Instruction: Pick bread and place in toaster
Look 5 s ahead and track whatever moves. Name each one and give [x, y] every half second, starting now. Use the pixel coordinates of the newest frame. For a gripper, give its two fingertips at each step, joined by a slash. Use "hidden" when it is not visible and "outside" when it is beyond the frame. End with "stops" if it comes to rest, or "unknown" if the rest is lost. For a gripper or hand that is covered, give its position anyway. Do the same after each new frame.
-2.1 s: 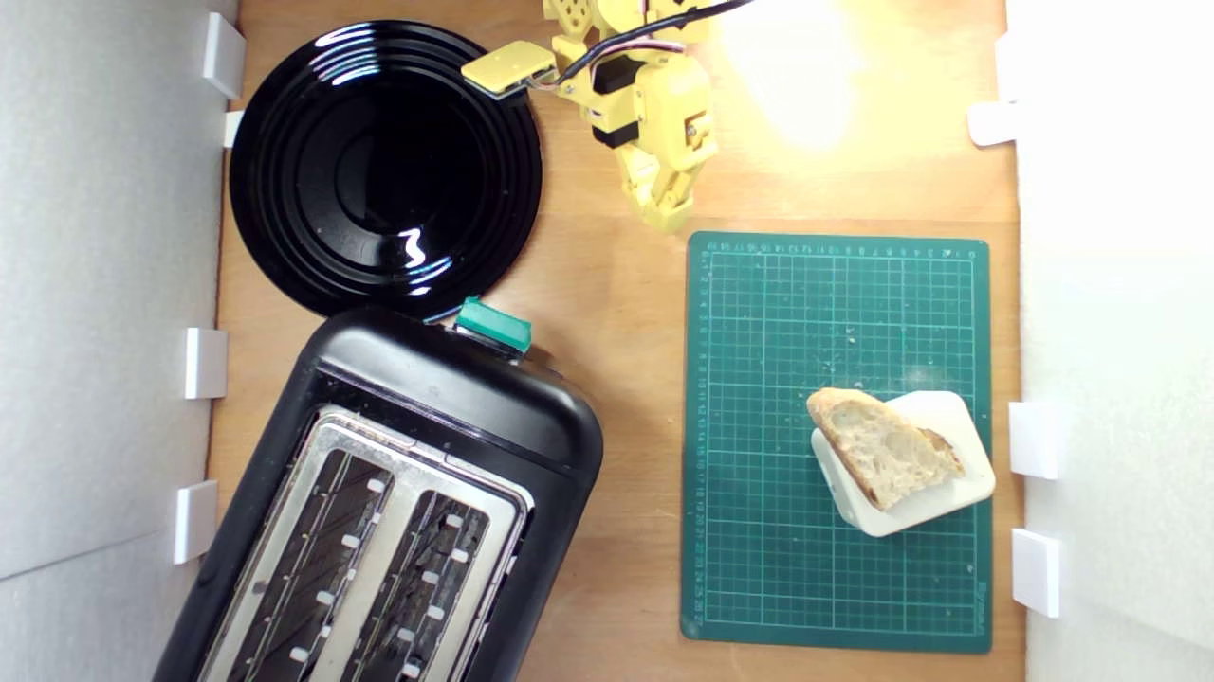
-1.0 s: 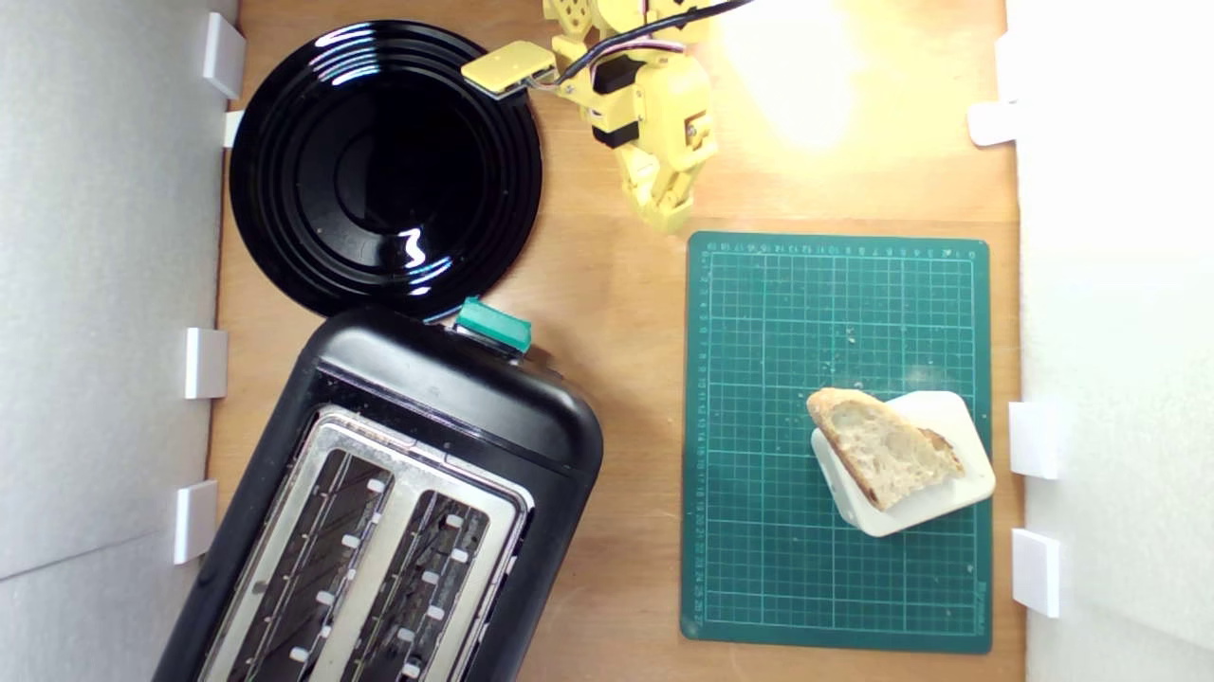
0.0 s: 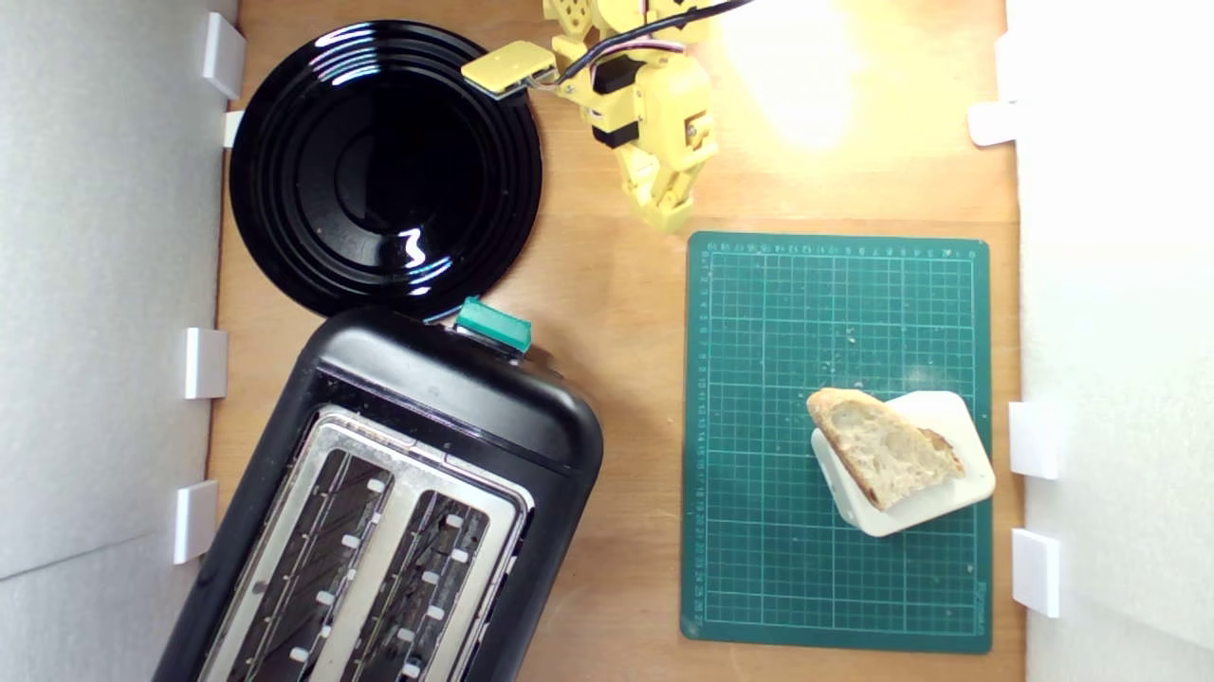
yellow robot gripper: [662, 231]/[675, 231] [662, 231]/[675, 231] [660, 231]/[674, 232] [656, 233]/[670, 235] [668, 250]/[681, 252] [687, 285]/[701, 287] [715, 305]/[729, 305] [753, 307]/[772, 308] [756, 317]/[788, 325] [758, 327]/[805, 342] [767, 343]/[821, 361]

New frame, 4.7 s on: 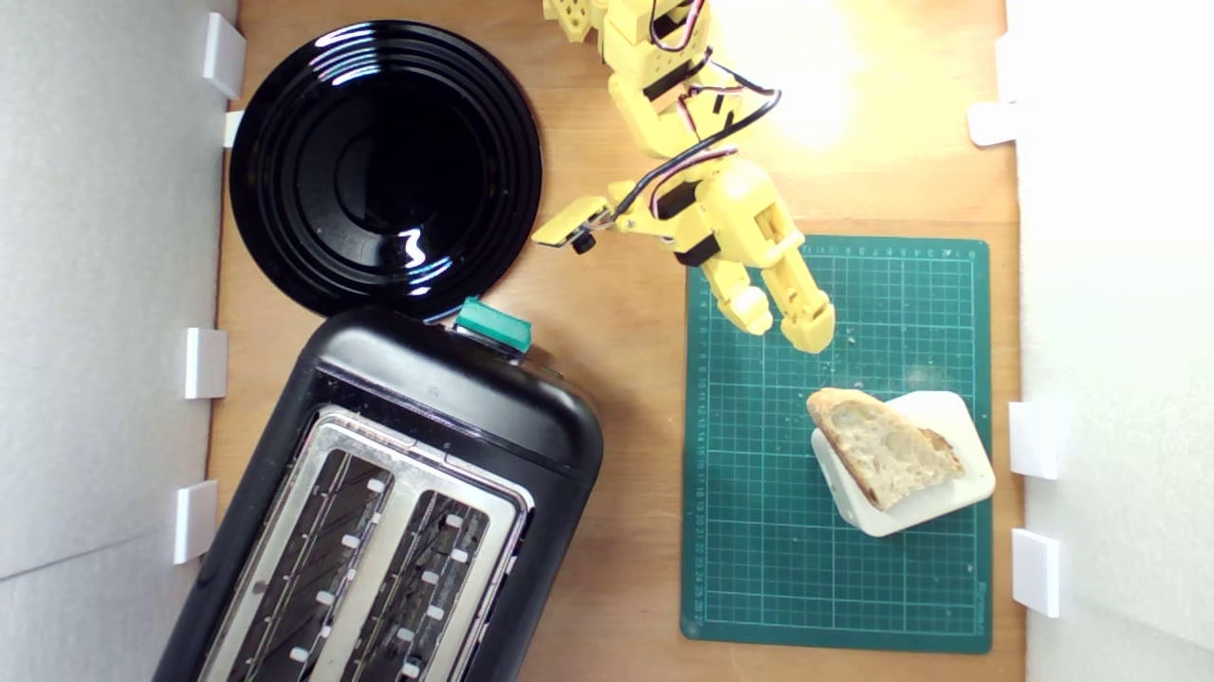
yellow robot gripper: [759, 332]/[812, 349] [772, 350]/[827, 370] [785, 369]/[842, 392] [799, 388]/[857, 413] [802, 396]/[863, 420] [805, 404]/[868, 427] [808, 407]/[875, 431] [811, 412]/[878, 435] [816, 417]/[884, 439] [818, 419]/[880, 439] [825, 421]/[869, 436]

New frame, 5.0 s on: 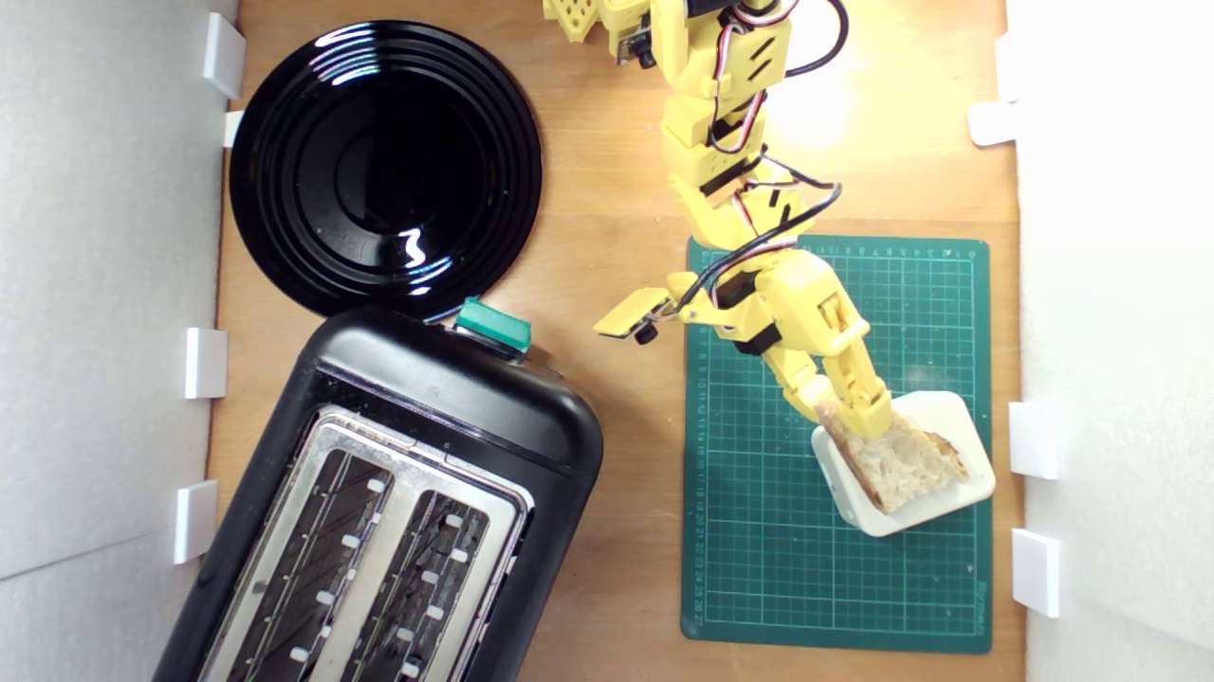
slice of bread: [890, 455] [892, 463] [890, 470] [865, 498] [835, 495] [755, 452] [631, 409] [496, 374] [406, 367] [363, 383] [345, 396]
yellow robot gripper: [825, 421]/[869, 436] [831, 423]/[872, 441] [829, 426]/[869, 445] [807, 449]/[851, 470] [769, 433]/[821, 447] [687, 377]/[750, 385] [575, 333]/[644, 347] [458, 305]/[528, 329] [378, 300]/[448, 332] [337, 316]/[408, 352] [318, 331]/[390, 367]

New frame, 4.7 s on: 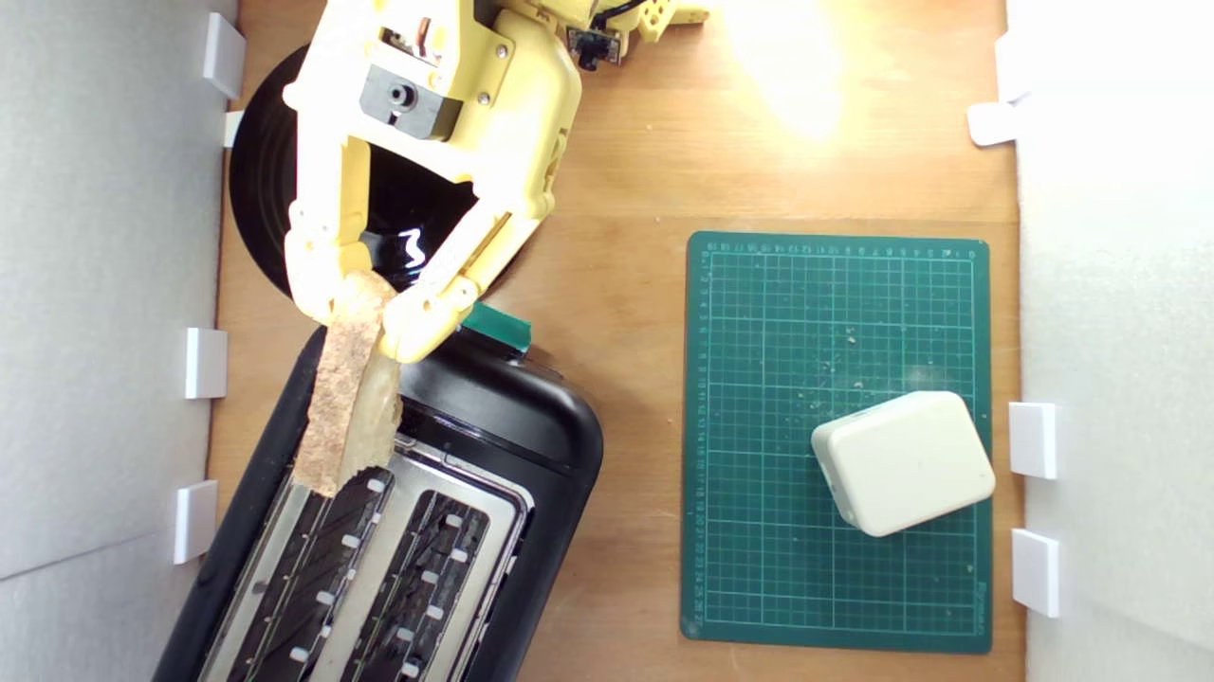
slice of bread: [351, 390] [341, 400] [331, 411] [322, 422] [319, 439] [326, 487] [336, 527] stops
yellow robot gripper: [324, 324]/[396, 360] [314, 336]/[386, 372] [303, 348]/[375, 384] [293, 361]/[365, 398] [290, 375]/[362, 415] [298, 432]/[366, 466] [305, 477]/[374, 510] [305, 487]/[374, 519] [287, 484]/[369, 526] [296, 469]/[393, 521] [297, 383]/[404, 436]

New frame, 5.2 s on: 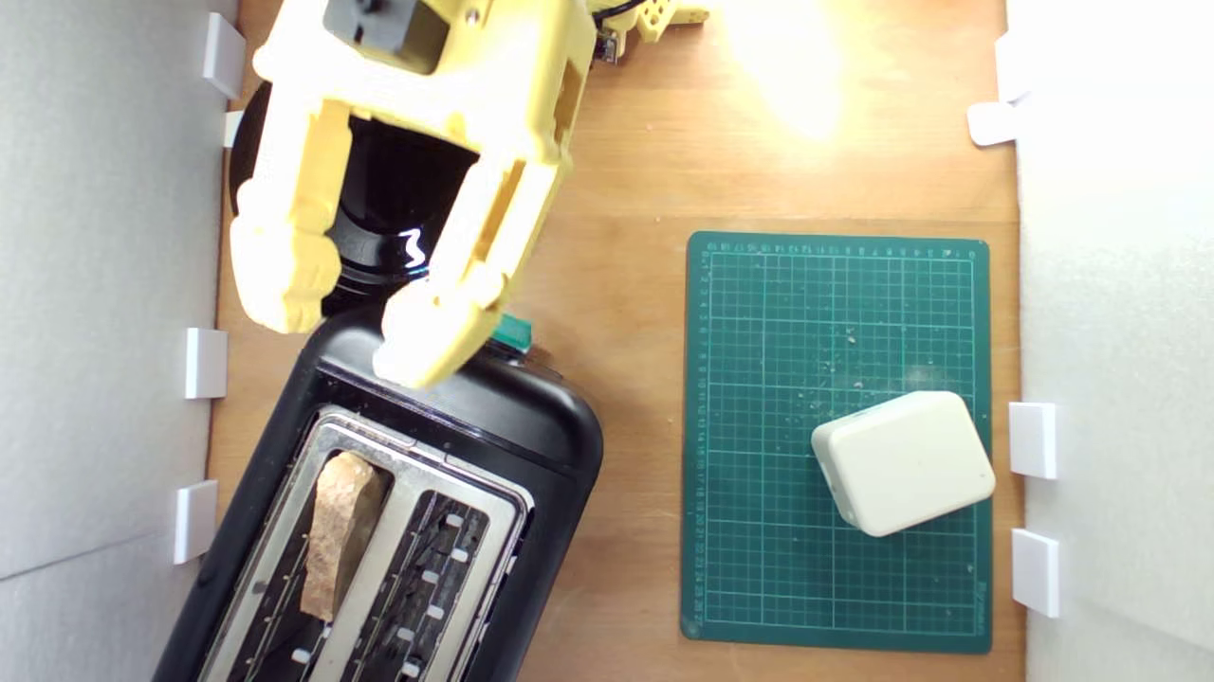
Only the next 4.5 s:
yellow robot gripper: [288, 330]/[398, 383] [422, 294]/[499, 329] [557, 259]/[600, 276] [658, 231]/[674, 233] [636, 236]/[649, 238] [631, 246]/[643, 247] [634, 242]/[647, 244] stops

